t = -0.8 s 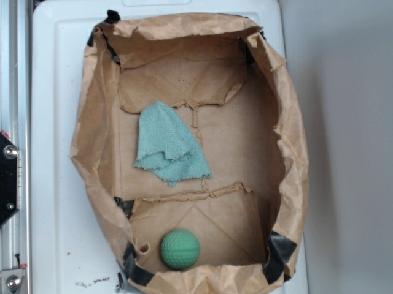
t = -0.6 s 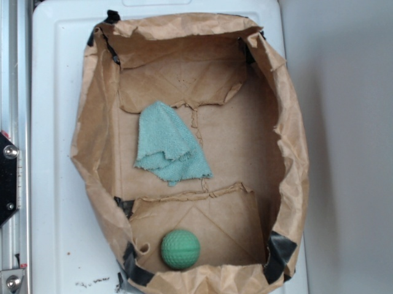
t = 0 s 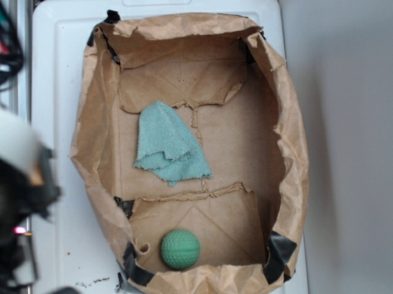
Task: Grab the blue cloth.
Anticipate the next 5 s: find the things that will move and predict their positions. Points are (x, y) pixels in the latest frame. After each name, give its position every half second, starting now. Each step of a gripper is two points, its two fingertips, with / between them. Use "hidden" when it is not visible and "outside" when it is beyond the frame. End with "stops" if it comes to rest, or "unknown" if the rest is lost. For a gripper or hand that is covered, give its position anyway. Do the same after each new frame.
black robot gripper: outside (104, 234)/(103, 166) (196, 224)/(187, 153) (199, 199)/(173, 128) (208, 167)/(161, 110) (210, 167)/(160, 108) (207, 168)/(156, 110) (200, 165)/(152, 114) (187, 160)/(150, 123) (180, 158)/(153, 131) (174, 156)/(157, 138)

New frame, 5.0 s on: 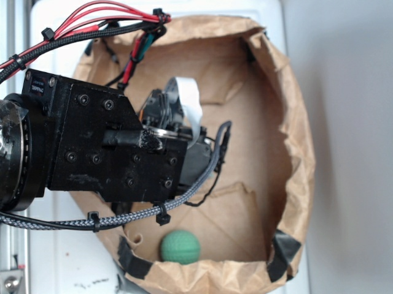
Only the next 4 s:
blue cloth: hidden hidden (171, 143) (172, 143) (170, 142) hidden (179, 164) (194, 164) (210, 164)
black robot gripper: (174, 156)/(157, 138) (175, 157)/(164, 146) (177, 158)/(169, 151) (178, 158)/(170, 151) (174, 159)/(167, 152) (174, 162)/(167, 154) (175, 167)/(168, 159) (198, 158)/(190, 150) (221, 149)/(212, 140)

